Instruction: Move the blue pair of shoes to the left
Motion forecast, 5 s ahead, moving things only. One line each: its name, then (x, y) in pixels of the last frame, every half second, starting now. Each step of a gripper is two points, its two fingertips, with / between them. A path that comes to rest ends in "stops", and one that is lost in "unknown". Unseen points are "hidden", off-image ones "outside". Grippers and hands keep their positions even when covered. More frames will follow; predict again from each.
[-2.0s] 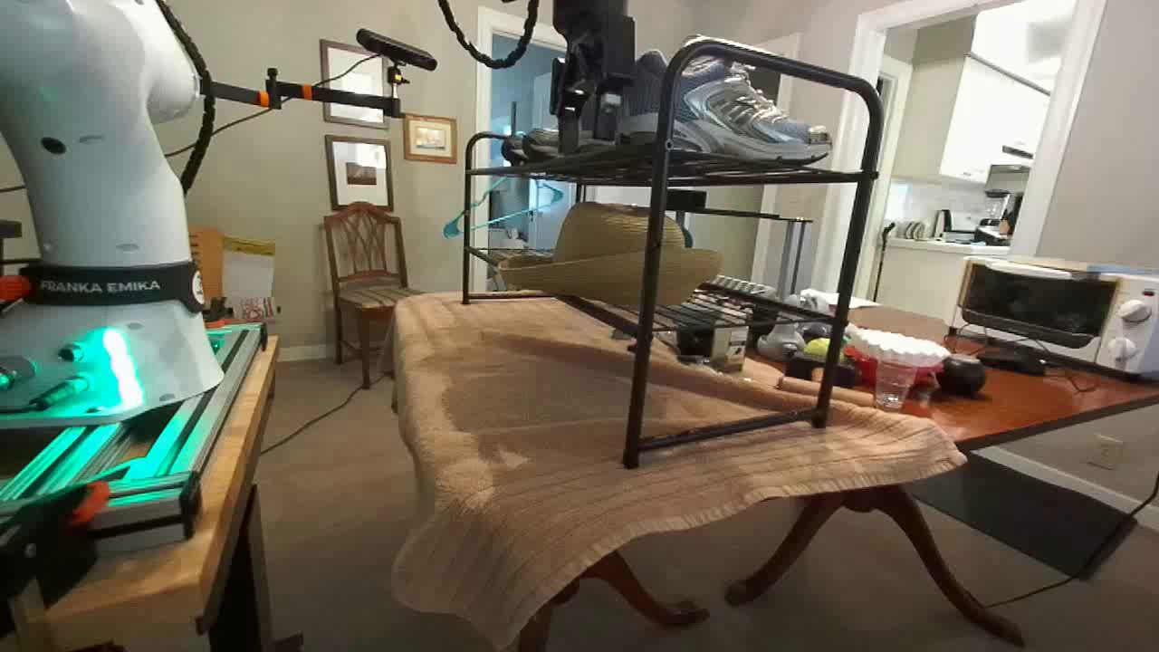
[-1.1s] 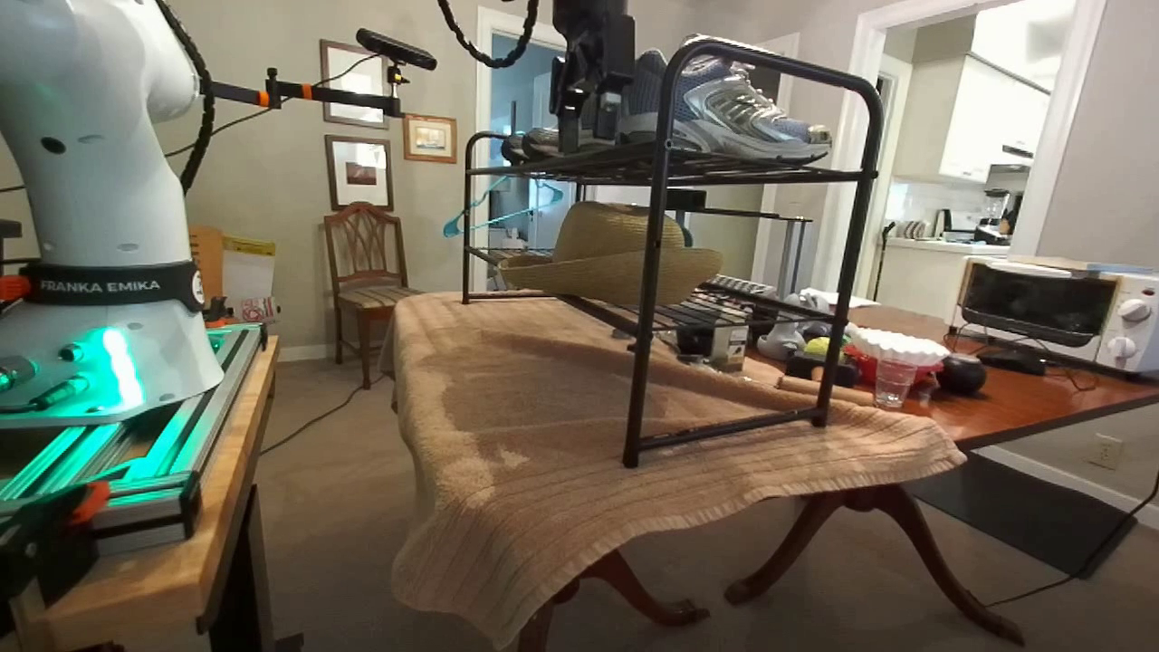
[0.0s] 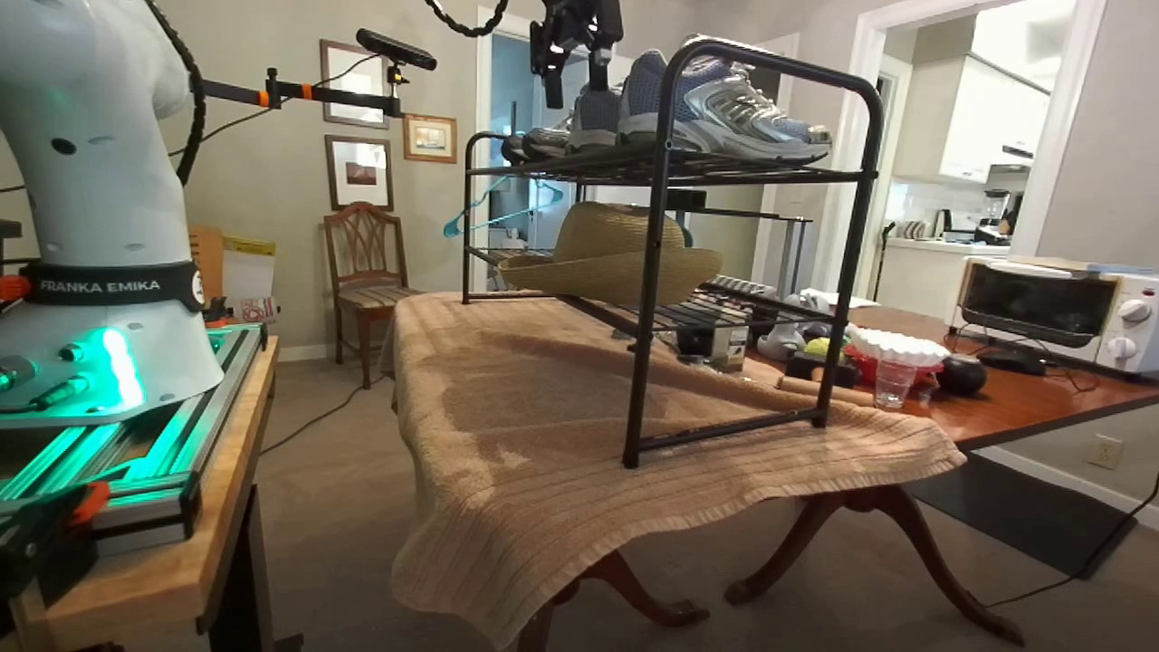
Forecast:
gripper: (599, 93)/(557, 110) (606, 75)/(563, 96) (622, 74)/(578, 92) (628, 80)/(583, 90) (635, 100)/(591, 105) (638, 111)/(599, 115) (633, 113)/(618, 115) (629, 105)/(625, 106) (637, 99)/(622, 104) (637, 115)/(600, 125) (627, 135)/(608, 140)

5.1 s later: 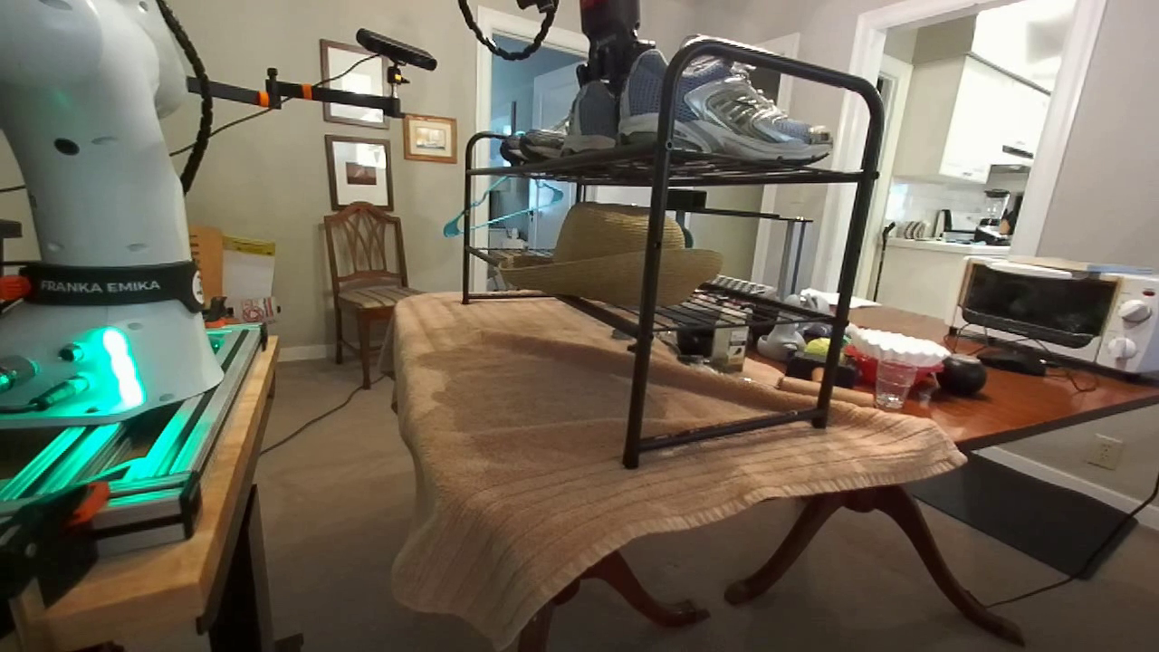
blue running shoe: (641, 116) (638, 105) (634, 76) (631, 56) (631, 52) (632, 55) (631, 63) (630, 67) (627, 65) (623, 66) (618, 72)
gripper: (625, 136)/(609, 140) (623, 116)/(618, 118) (624, 72)/(619, 75) (621, 43)/(616, 46) (624, 27)/(619, 30) (628, 48)/(623, 51) (626, 68)/(621, 70) (626, 67)/(621, 69) (625, 67)/(620, 69) (615, 51)/(610, 53) (612, 72)/(608, 74)

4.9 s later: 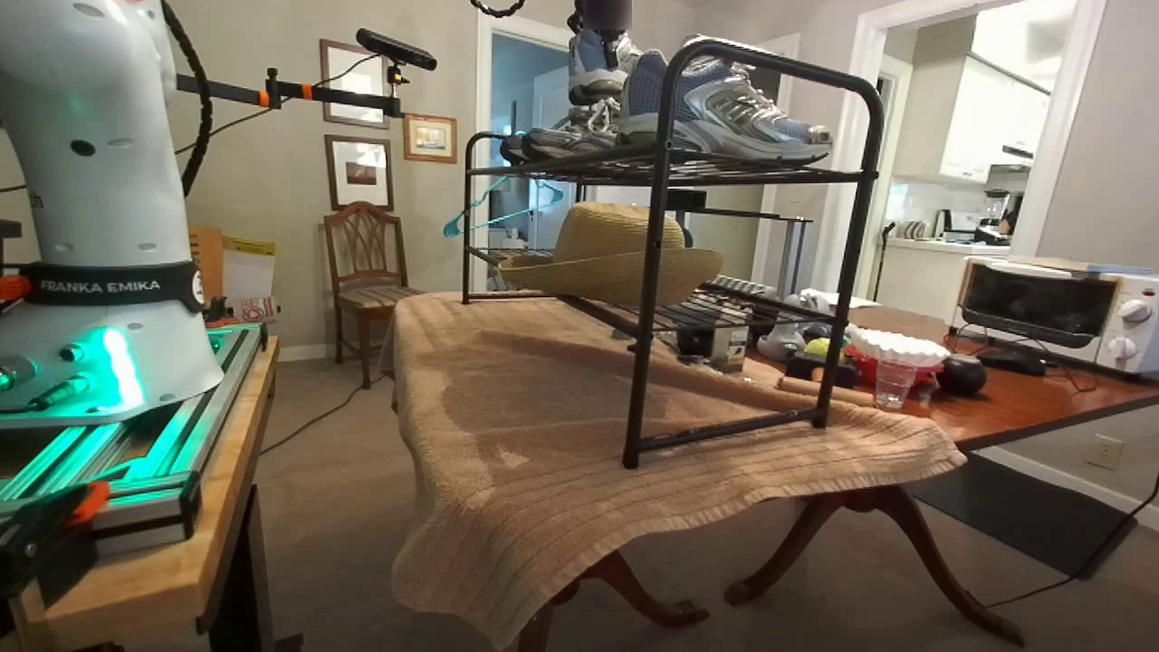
blue running shoe: (619, 71) (607, 83) (597, 99) (589, 114) (579, 125) stops
gripper: (613, 68)/(609, 70) (601, 85)/(597, 86) (586, 102)/(583, 103) (579, 123)/(576, 124) (563, 136)/(561, 136) (558, 149)/(556, 149) (570, 132)/(559, 134) (571, 84)/(553, 94) (558, 50)/(547, 69) (551, 28)/(548, 52) (566, 22)/(563, 54)

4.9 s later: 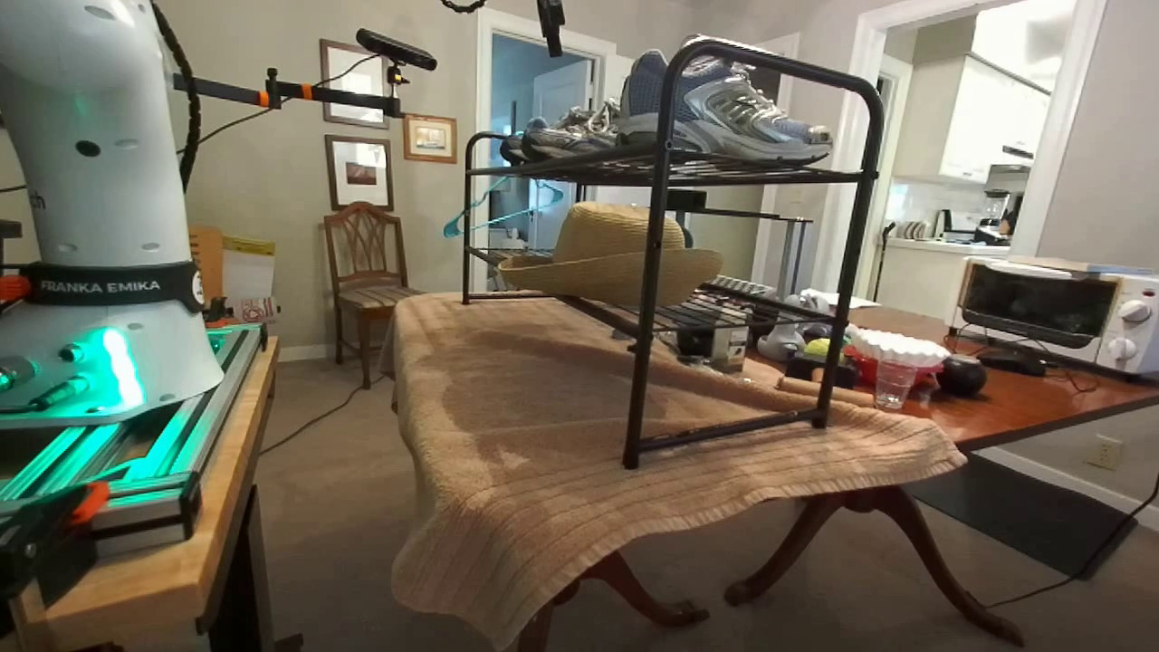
gripper: (560, 25)/(557, 55) (600, 20)/(591, 50) (609, 20)/(597, 50) (638, 34)/(614, 60) (653, 64)/(622, 81) (650, 88)/(617, 101) (648, 100)/(616, 113) (660, 91)/(628, 104) (656, 113)/(629, 122) (649, 130)/(640, 133) (660, 125)/(656, 127)

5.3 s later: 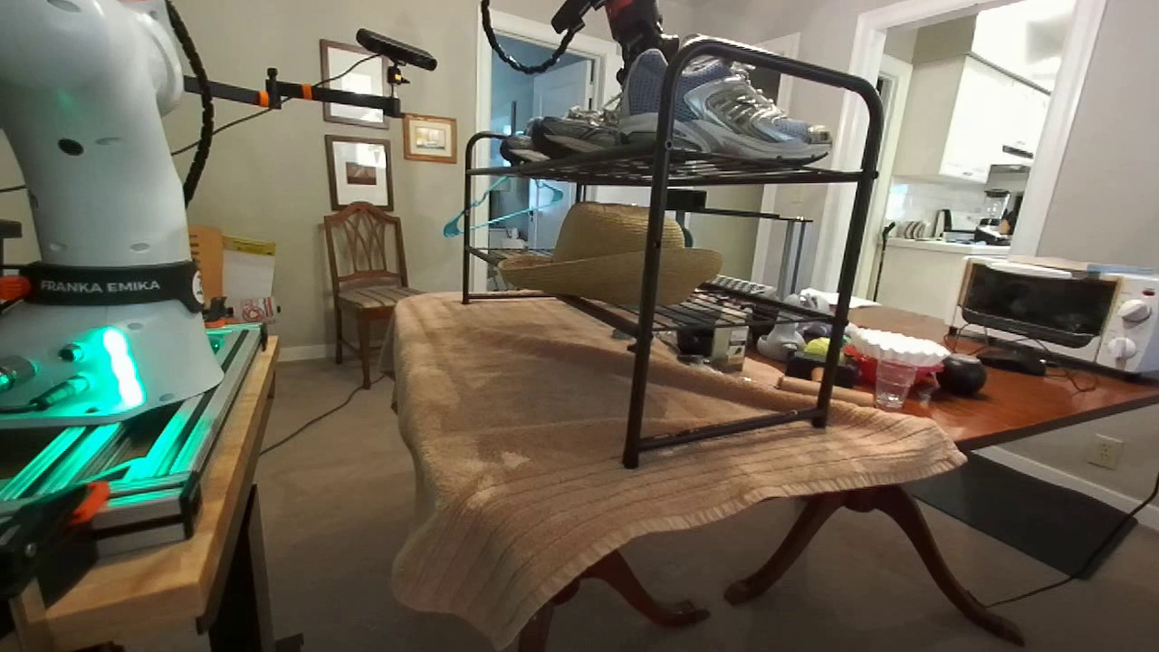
gripper: (662, 122)/(659, 124) (670, 97)/(649, 110) (666, 60)/(635, 82) (662, 79)/(632, 96) (652, 93)/(623, 103) (647, 118)/(617, 123) (633, 127)/(619, 129) (631, 117)/(630, 118) (639, 106)/(619, 110) (640, 118)/(607, 125) (636, 132)/(617, 137)

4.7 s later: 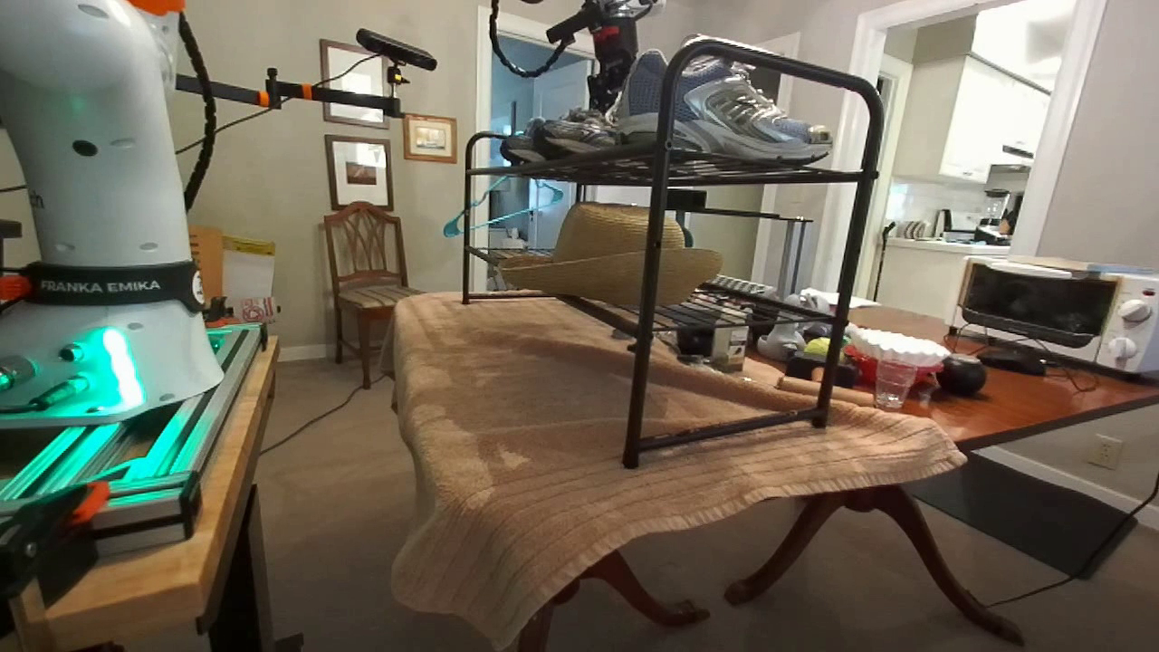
gripper: (641, 125)/(612, 133) (629, 136)/(619, 139) (632, 137)/(628, 138) (639, 130)/(634, 131) (649, 118)/(644, 120) (648, 125)/(639, 128) (660, 77)/(632, 97) (639, 35)/(620, 67) (638, 32)/(621, 64) (653, 30)/(645, 67) (674, 49)/(663, 79)

